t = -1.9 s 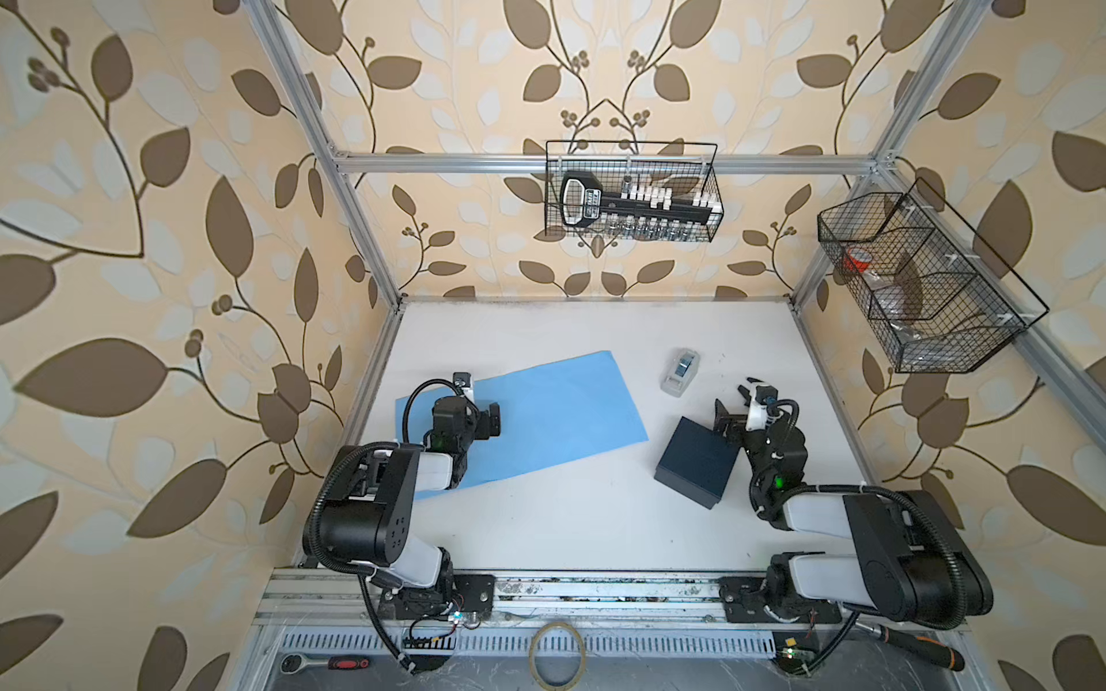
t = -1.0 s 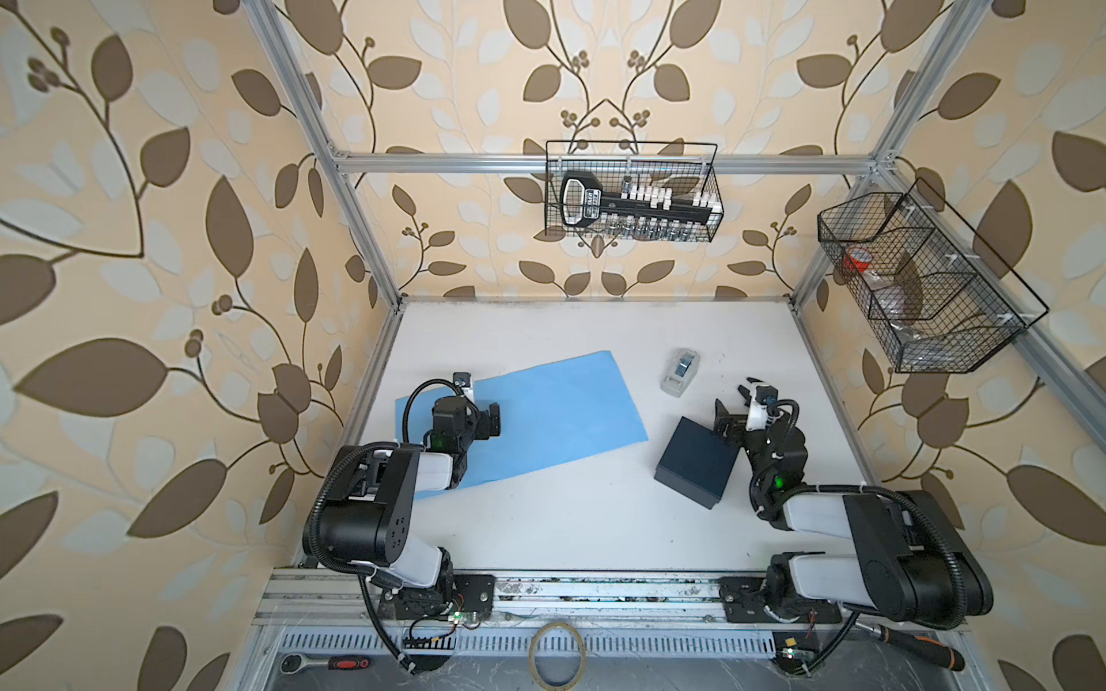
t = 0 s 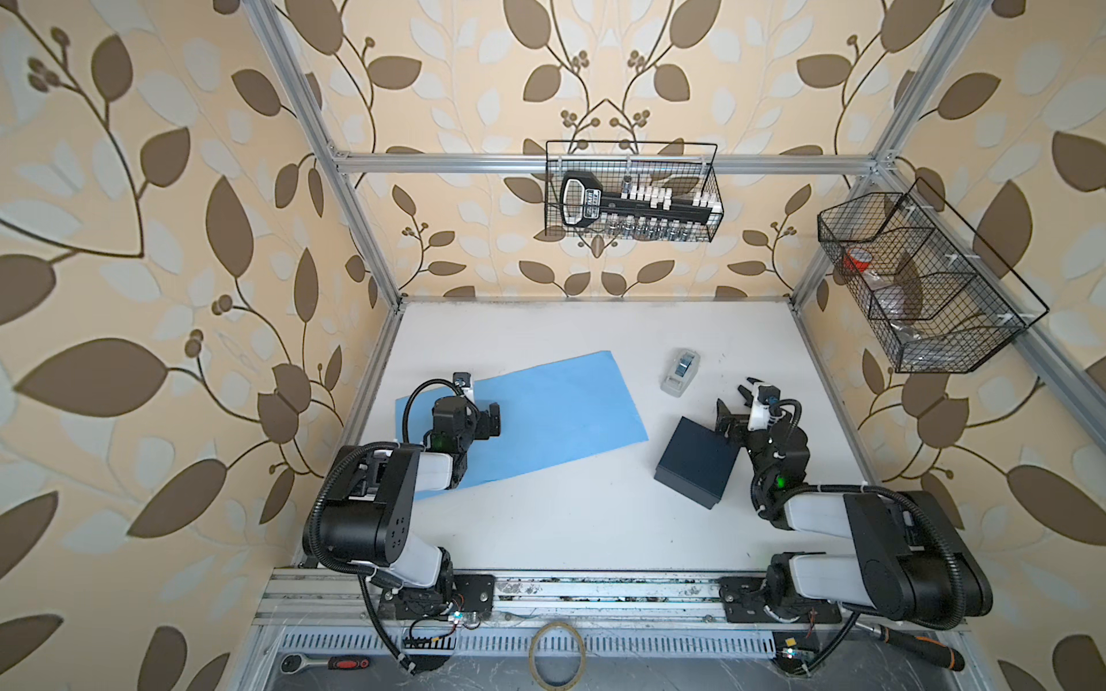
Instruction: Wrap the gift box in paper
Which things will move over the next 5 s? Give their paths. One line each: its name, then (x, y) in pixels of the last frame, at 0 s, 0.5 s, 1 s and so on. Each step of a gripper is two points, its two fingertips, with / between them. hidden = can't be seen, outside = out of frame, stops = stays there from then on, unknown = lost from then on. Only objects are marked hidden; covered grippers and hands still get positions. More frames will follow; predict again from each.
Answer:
blue wrapping paper: (515, 422) (515, 422) (515, 422) (515, 422) (519, 424) (538, 434) stops
dark navy gift box: (696, 461) (696, 461) (696, 461) (696, 461) (697, 462) (704, 467) (715, 480) (719, 486) (712, 483) (705, 480) (700, 475)
robot's left gripper: (454, 406)/(494, 406) (445, 381)/(484, 365) (493, 424)/(530, 409) (455, 428)/(487, 403) (456, 430)/(488, 405) (470, 434)/(499, 409) (497, 430)/(528, 410) (586, 428)/(620, 424) (662, 462)/(698, 468) (670, 475)/(701, 479) (672, 479)/(697, 478)
robot's right gripper: (719, 401)/(763, 401) (743, 366)/(784, 378) (595, 416)/(627, 404) (601, 406)/(631, 397) (615, 411)/(635, 406) (649, 427)/(657, 426) (658, 422)/(685, 421) (729, 427)/(772, 449) (742, 464)/(781, 495) (710, 455)/(741, 476) (707, 452)/(730, 466)

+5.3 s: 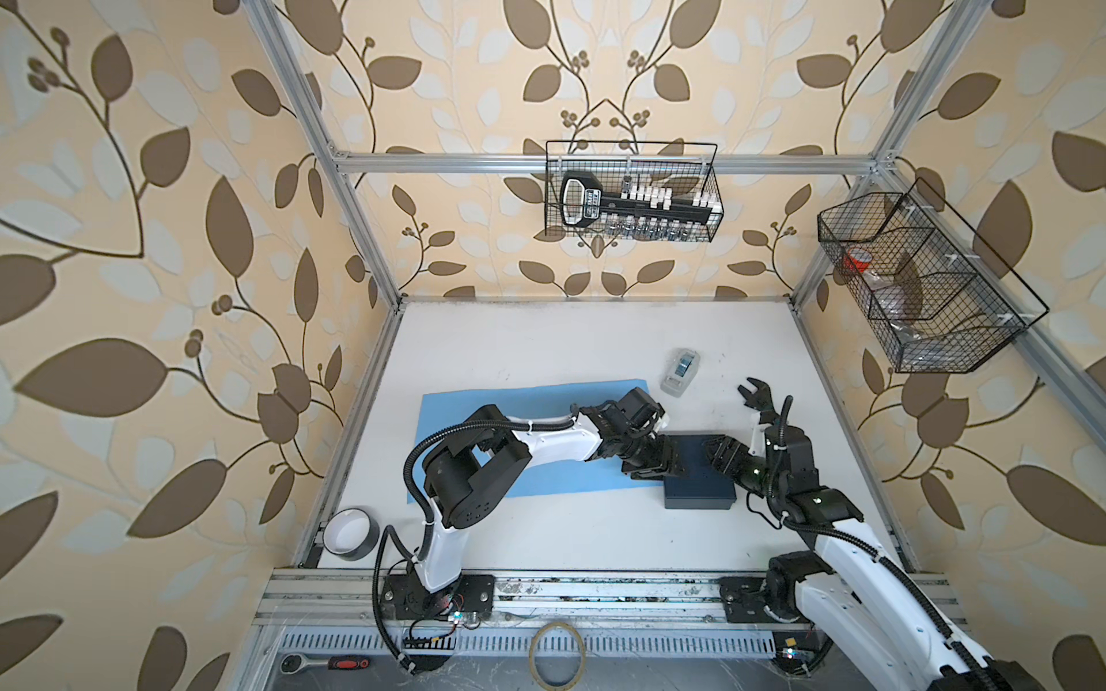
blue wrapping paper: (541, 439) (536, 439) (532, 439) (527, 439) (528, 440) (532, 446) (536, 453) (536, 451) (550, 451) (573, 453) (585, 453)
dark navy gift box: (698, 472) (656, 458) (614, 445) (572, 432) (576, 432) (593, 434) (600, 437) (600, 436) (609, 439) (629, 445) (640, 447)
robot's left gripper: (667, 476)/(690, 473) (642, 450)/(661, 441) (566, 412)/(582, 396) (495, 417)/(517, 395) (499, 433)/(512, 421) (551, 451)/(565, 443) (504, 429)/(518, 417) (501, 436)/(515, 424) (511, 432)/(524, 421) (559, 446)/(573, 437) (569, 438)/(583, 430)
robot's right gripper: (701, 445)/(722, 459) (673, 414)/(695, 425) (598, 420)/(622, 429) (606, 421)/(631, 428) (617, 438)/(626, 441) (663, 449)/(675, 453) (648, 428)/(672, 431) (643, 450)/(660, 449) (660, 456)/(662, 456) (702, 453)/(703, 453) (707, 461)/(713, 462)

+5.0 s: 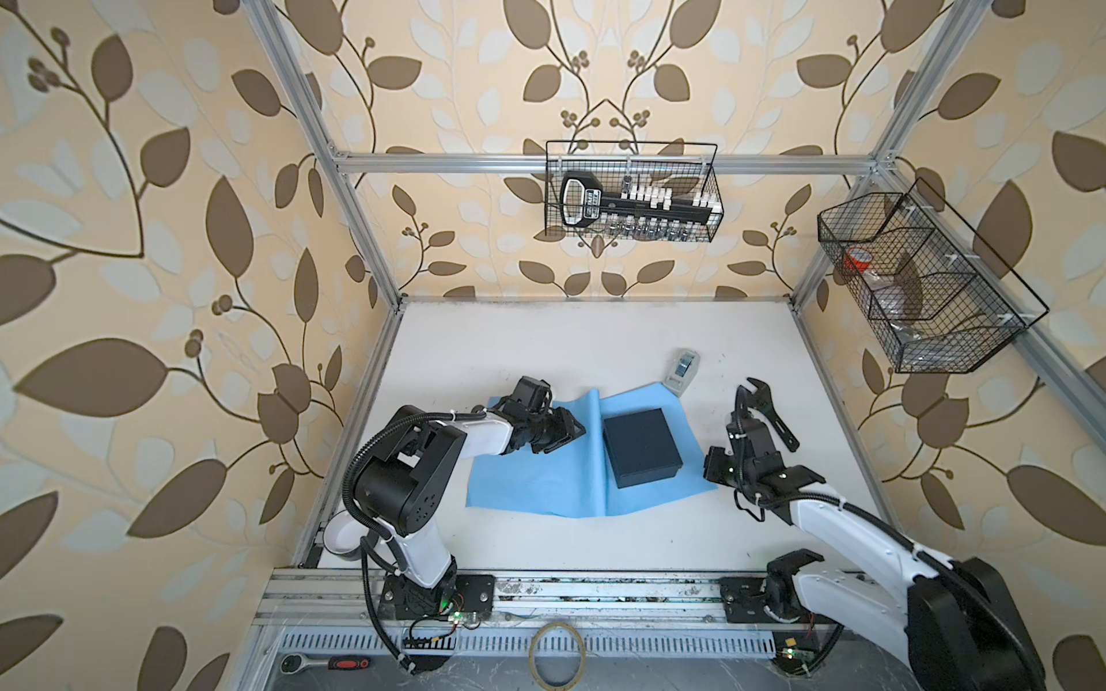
dark navy gift box: (641, 447) (642, 450) (643, 460) (643, 460) (642, 459) (627, 454) (595, 449) (573, 446) stops
robot's left gripper: (568, 437)/(582, 429) (549, 434)/(564, 426) (540, 445)/(557, 435) (572, 445)/(602, 439) (637, 434)/(674, 460) (639, 427)/(672, 458) (583, 425)/(618, 445) (527, 415)/(568, 413) (546, 444)/(570, 436) (543, 459)/(565, 451) (540, 458)/(565, 449)
robot's right gripper: (705, 459)/(711, 460) (686, 454)/(690, 455) (699, 475)/(703, 477) (681, 457)/(687, 459) (680, 460)/(681, 460) (680, 460)/(681, 460) (680, 460)/(681, 460) (666, 450)/(679, 454) (591, 445)/(609, 448) stops

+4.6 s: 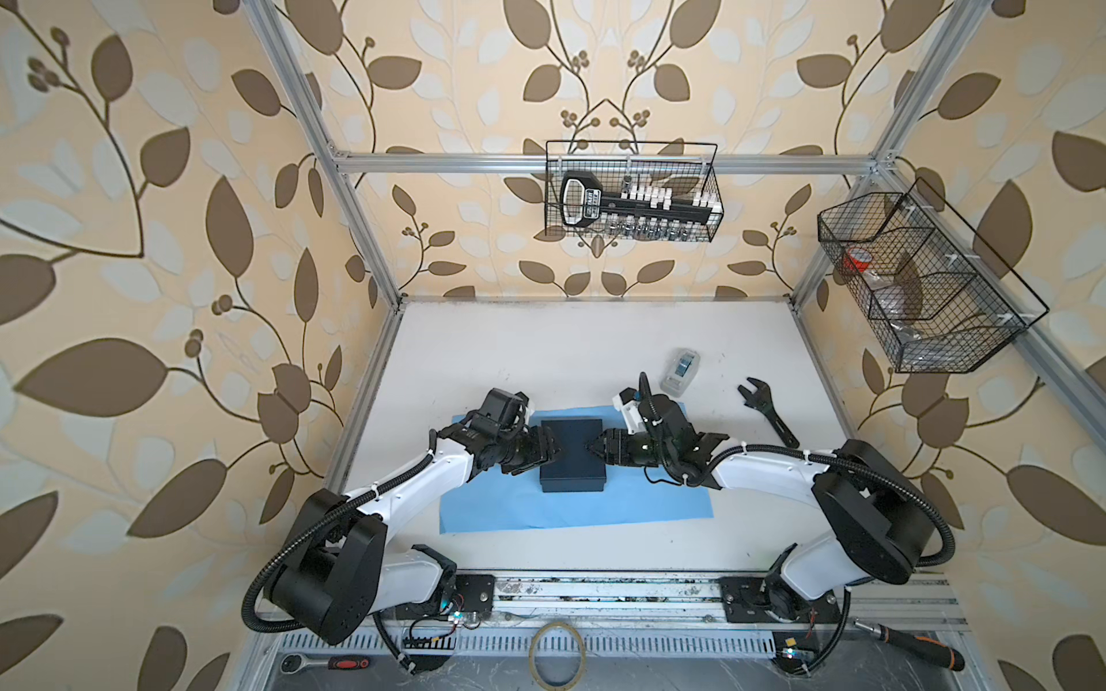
robot's left gripper: (543, 459)/(565, 451) (538, 459)/(565, 448) (526, 451)/(559, 440) (526, 452)/(559, 443) (529, 450)/(561, 442) (528, 450)/(560, 441) (528, 449)/(560, 441) (528, 449)/(560, 441) (528, 449)/(560, 441) (522, 448)/(558, 440) (588, 419)/(614, 417)
robot's right gripper: (586, 448)/(602, 449) (585, 449)/(605, 451) (666, 410)/(698, 419) (675, 439)/(706, 447) (666, 442)/(685, 449) (669, 444)/(682, 449) (665, 440)/(676, 441) (660, 429)/(671, 428) (676, 446)/(682, 446) (676, 445)/(677, 445) (660, 443)/(660, 443)

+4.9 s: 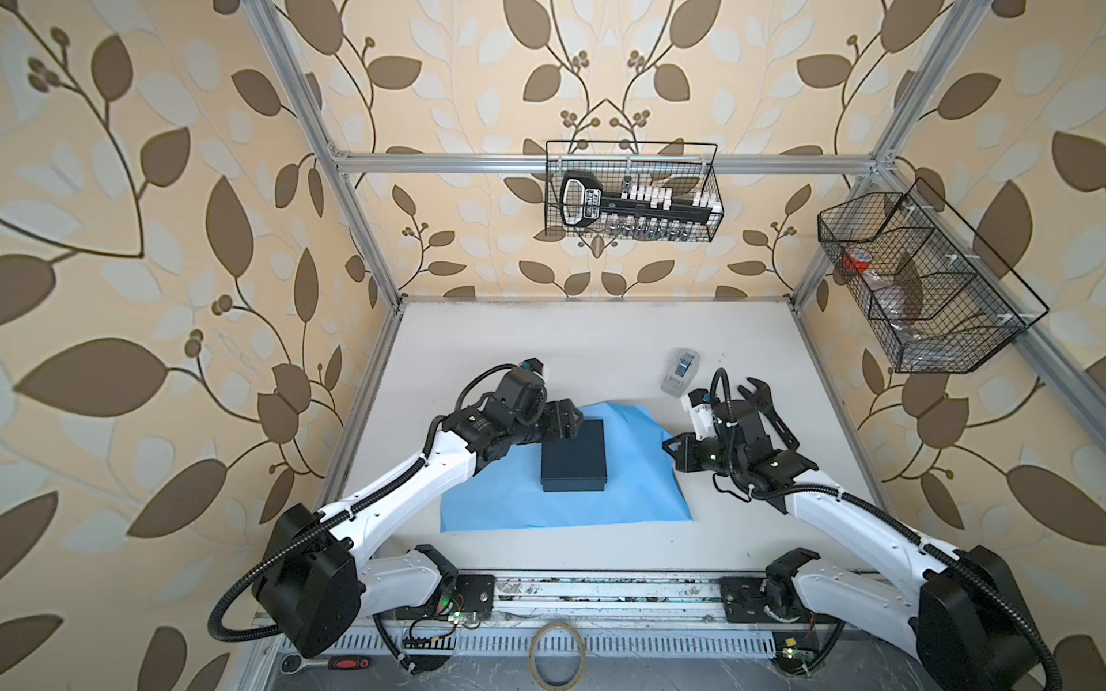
blue wrapping paper: (567, 466) (563, 466) (561, 466) (560, 466) (563, 466) (549, 466) (536, 465) (534, 463) stops
robot's left gripper: (553, 422)/(583, 417) (625, 432)/(649, 430) (641, 421)/(661, 418) (644, 419)/(655, 418) (642, 414)/(643, 414) (596, 407)/(597, 407) (569, 403)/(571, 403) (561, 403)/(564, 402) (524, 430)/(550, 419) (540, 457)/(564, 449) (549, 449)/(562, 445)
robot's right gripper: (663, 445)/(664, 445) (657, 444)/(658, 444) (655, 444)/(656, 444) (651, 446)/(651, 446) (651, 451)/(664, 449) (646, 439)/(670, 432) (611, 435)/(642, 431) (586, 442)/(619, 438) (578, 445)/(612, 442) (577, 444)/(611, 442) (598, 435)/(631, 434)

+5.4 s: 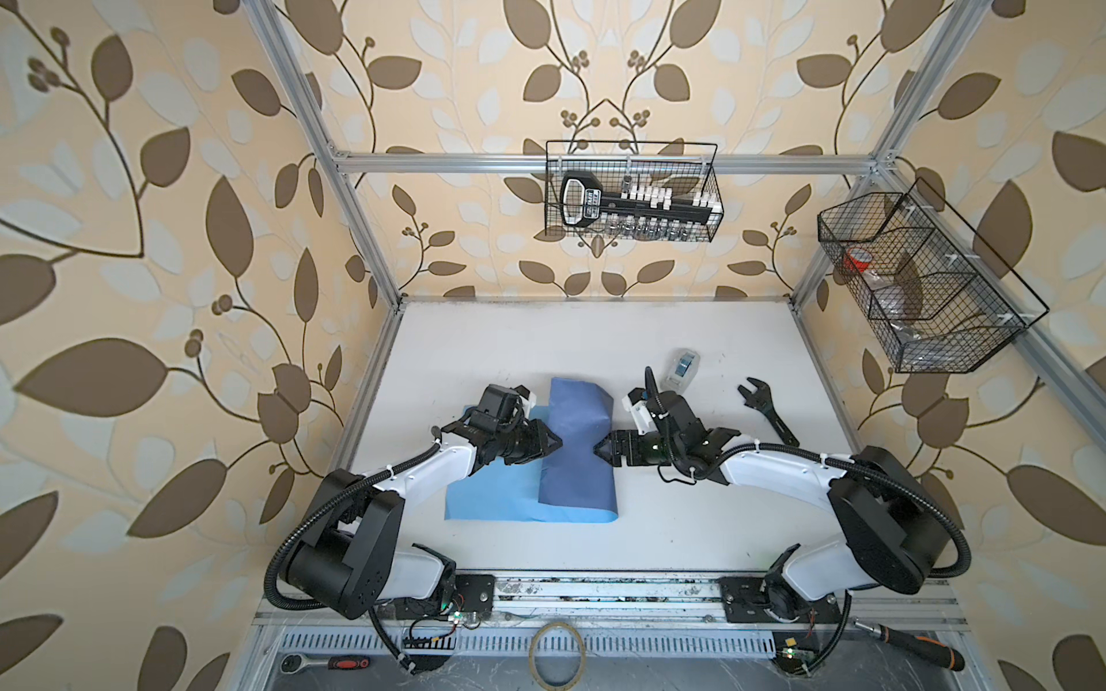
blue wrapping paper: (534, 454) (548, 461) (555, 463) (555, 463) (555, 463) (556, 466) stops
robot's left gripper: (551, 448)/(561, 444) (562, 453)/(569, 449) (564, 459)/(577, 452) (563, 438)/(588, 425) (571, 441)/(582, 436) (569, 442)/(579, 438) (555, 460)/(578, 449) (552, 465)/(576, 454) (545, 460)/(570, 448) (550, 466)/(569, 457) (563, 465)/(572, 460)

